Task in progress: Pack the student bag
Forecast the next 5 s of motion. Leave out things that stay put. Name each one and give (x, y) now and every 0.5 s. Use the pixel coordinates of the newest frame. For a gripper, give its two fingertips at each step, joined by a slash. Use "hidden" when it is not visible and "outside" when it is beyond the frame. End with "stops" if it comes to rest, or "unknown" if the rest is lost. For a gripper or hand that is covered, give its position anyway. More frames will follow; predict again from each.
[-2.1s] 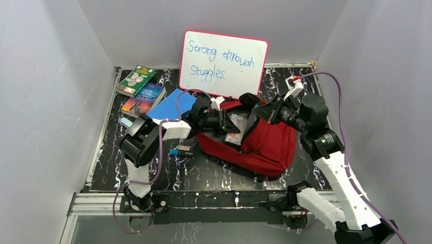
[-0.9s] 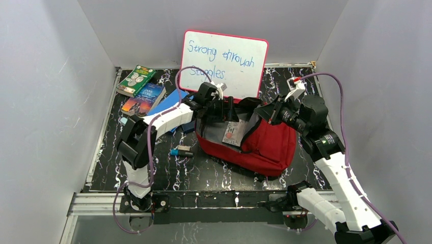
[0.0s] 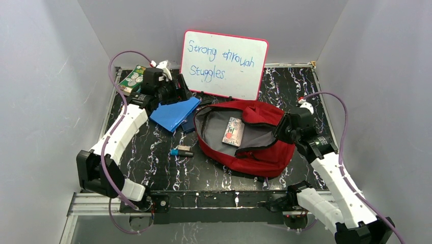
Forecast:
green paperback book: (136, 80) (136, 80) hidden (136, 80) (135, 80) (133, 81) (131, 81) (133, 61) (151, 55) (199, 93) (222, 121)
robot's left gripper: (175, 98)/(191, 94) (144, 97)/(159, 89) (134, 82)/(151, 78) (141, 79)/(157, 82) (142, 76)/(154, 81) (141, 74)/(149, 78) (141, 73)/(144, 75) (137, 51)/(141, 53) (141, 37)/(147, 38) (201, 82)/(204, 84) (222, 109)/(222, 113)
robot's right gripper: (274, 131)/(280, 133) (276, 122)/(289, 126) (268, 118)/(281, 120) (265, 117)/(278, 118) (263, 118)/(277, 119) (262, 118)/(276, 120) (261, 118)/(275, 119) (262, 117)/(276, 118) (257, 112)/(271, 112) (244, 108)/(255, 98) (239, 112)/(243, 96)

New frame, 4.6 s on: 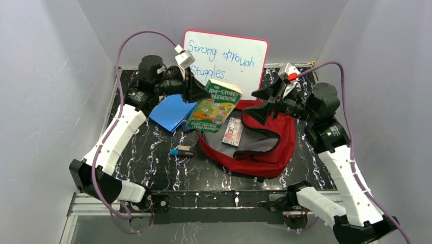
green paperback book: (214, 106) (225, 126) (231, 132) (231, 133) (232, 124) (234, 115) (237, 115) (240, 116) (239, 112) (235, 110) (234, 108)
robot's left gripper: (209, 91)/(211, 94) (225, 113)/(224, 117) (232, 118)/(232, 122) (233, 118)/(233, 122) (228, 104)/(232, 123) (218, 91)/(224, 113) (214, 95)/(215, 120) (219, 104)/(217, 118) (219, 104)/(217, 117) (225, 106)/(222, 116) (226, 110)/(224, 115)
robot's right gripper: (243, 108)/(251, 93) (238, 115)/(242, 100) (237, 126)/(238, 114) (236, 125)/(237, 122) (243, 120)/(245, 117) (246, 110)/(247, 106) (253, 116)/(254, 111) (261, 116)/(262, 109) (259, 109)/(259, 104) (254, 106)/(255, 100) (254, 105)/(254, 100)

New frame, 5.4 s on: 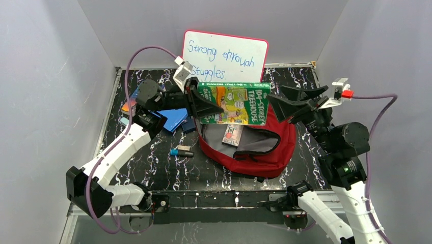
green paperback book: (234, 103) (217, 96) (216, 100) (216, 104) (214, 107) (212, 112) (220, 119) (230, 122) (237, 123) (243, 124) (245, 127)
robot's left gripper: (224, 104)/(224, 107) (209, 100)/(212, 100) (208, 104)/(211, 104) (210, 108)/(212, 108) (208, 112)/(210, 112) (205, 118)/(208, 117) (214, 121)/(217, 121) (223, 124)/(225, 124) (233, 126)/(235, 125) (240, 127)/(242, 127) (243, 131)/(245, 130)
robot's right gripper: (268, 92)/(281, 85) (268, 118)/(283, 123) (269, 138)/(284, 141) (263, 140)/(275, 143) (267, 135)/(267, 135) (268, 115)/(268, 115) (266, 111)/(266, 111) stops

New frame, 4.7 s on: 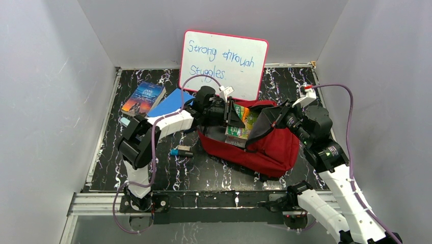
robot's left gripper: (243, 127)/(245, 127) (243, 133)/(245, 132) (243, 134)/(245, 134) (239, 133)/(245, 133) (230, 127)/(243, 129) (220, 122)/(235, 125) (216, 111)/(232, 113) (220, 97)/(235, 100) (191, 92)/(208, 92) (152, 93)/(171, 89) (126, 89)/(144, 83)
robot's right gripper: (264, 109)/(264, 109) (264, 109)/(264, 109) (264, 110)/(264, 110) (264, 110)/(264, 110) (264, 110)/(264, 110) (264, 110)/(264, 110) (264, 111)/(264, 111) (270, 112)/(271, 112) (284, 122)/(290, 126) (285, 110)/(295, 114) (255, 110)/(264, 110)

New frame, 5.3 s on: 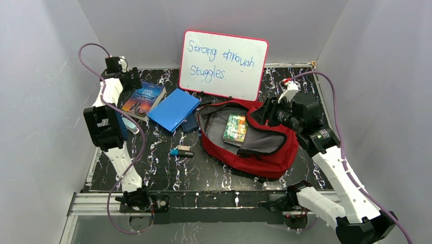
light blue stapler: (130, 125) (130, 125) (130, 125) (130, 125) (130, 128) (132, 131) (133, 133) stops
robot's left gripper: (123, 92)/(140, 87) (120, 105)/(136, 99) (125, 113)/(136, 100) (130, 114)/(139, 101) (127, 122)/(137, 108) (135, 118)/(144, 105) (137, 121)/(147, 108) (137, 121)/(146, 108) (140, 116)/(143, 110) (141, 111)/(142, 109) (136, 106)/(137, 104)
robot's right gripper: (251, 113)/(259, 112) (249, 114)/(257, 113) (250, 117)/(258, 116) (250, 117)/(258, 116) (249, 117)/(258, 117) (250, 118)/(258, 117) (250, 118)/(258, 118) (250, 119)/(259, 119) (249, 115)/(257, 115) (226, 99)/(234, 98) (198, 110)/(205, 106)

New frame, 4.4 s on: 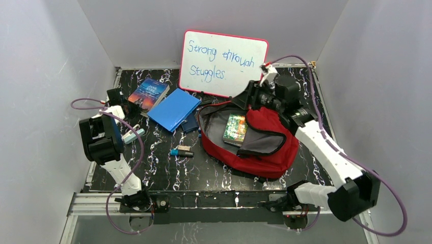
blue folder: (174, 110) (175, 110) (175, 111) (176, 112) (177, 112) (178, 114) (178, 115) stops
robot's left gripper: (141, 111)/(142, 110) (137, 107)/(138, 105) (133, 99)/(134, 97) (134, 98)/(135, 96) (135, 99)/(136, 97) (136, 99)/(137, 97) (137, 100)/(138, 98) (128, 96)/(137, 81) (117, 103)/(127, 87) (119, 108)/(128, 91) (128, 106)/(135, 90)
robot's right gripper: (232, 99)/(239, 98) (198, 110)/(206, 106) (196, 107)/(204, 102) (169, 120)/(174, 107) (152, 113)/(156, 99) (146, 108)/(148, 96) (147, 104)/(148, 101) (149, 106)/(149, 105) (151, 106)/(152, 105) (155, 103)/(155, 102) (156, 102)/(156, 101)

